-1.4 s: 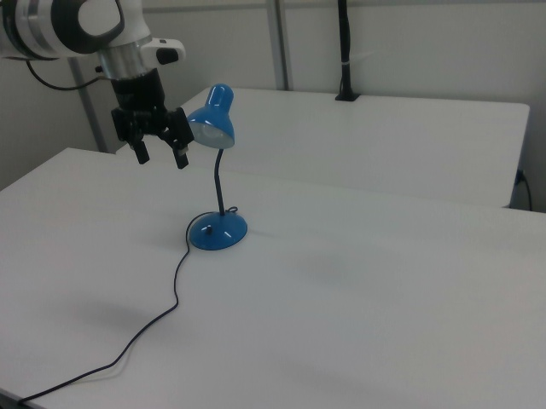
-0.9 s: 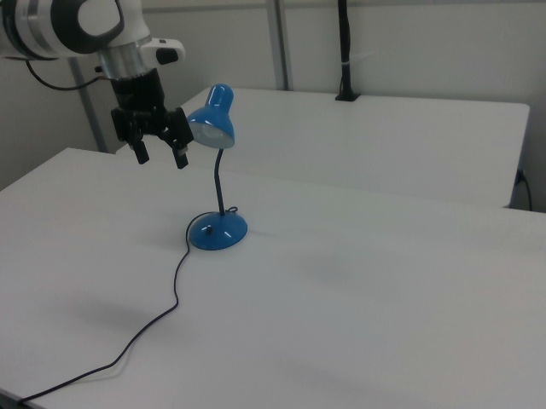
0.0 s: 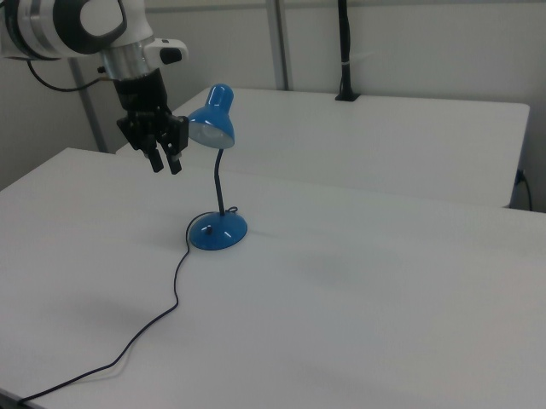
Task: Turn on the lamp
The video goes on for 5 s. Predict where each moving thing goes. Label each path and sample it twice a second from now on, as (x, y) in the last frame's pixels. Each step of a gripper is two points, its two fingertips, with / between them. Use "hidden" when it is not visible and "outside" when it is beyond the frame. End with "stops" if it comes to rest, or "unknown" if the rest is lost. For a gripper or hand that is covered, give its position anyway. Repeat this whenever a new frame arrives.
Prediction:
gripper: (179, 171)/(160, 170) (170, 172)/(169, 172) (169, 173)/(169, 173) (170, 178)/(169, 178) (174, 190)/(174, 190) (171, 194)/(171, 194) (178, 202)/(178, 202) (197, 218)/(197, 218) (201, 218)/(201, 218) (207, 219)/(206, 219) (208, 224)/(208, 224)

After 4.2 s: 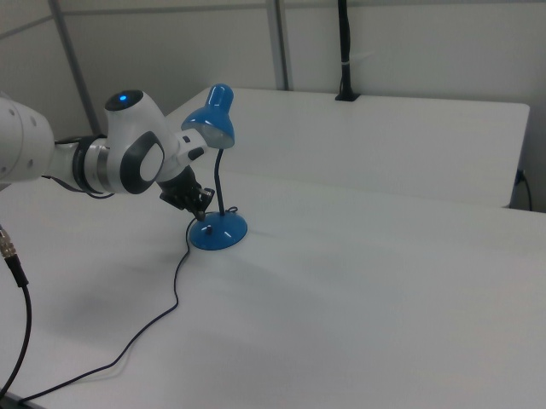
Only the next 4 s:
gripper: (203, 218)/(203, 218) (208, 221)/(207, 221) (208, 225)/(208, 225) (210, 226)/(210, 226) (211, 226)/(210, 226) (207, 227)/(206, 227) (193, 225)/(190, 225) (180, 204)/(167, 203) (177, 167)/(140, 166)

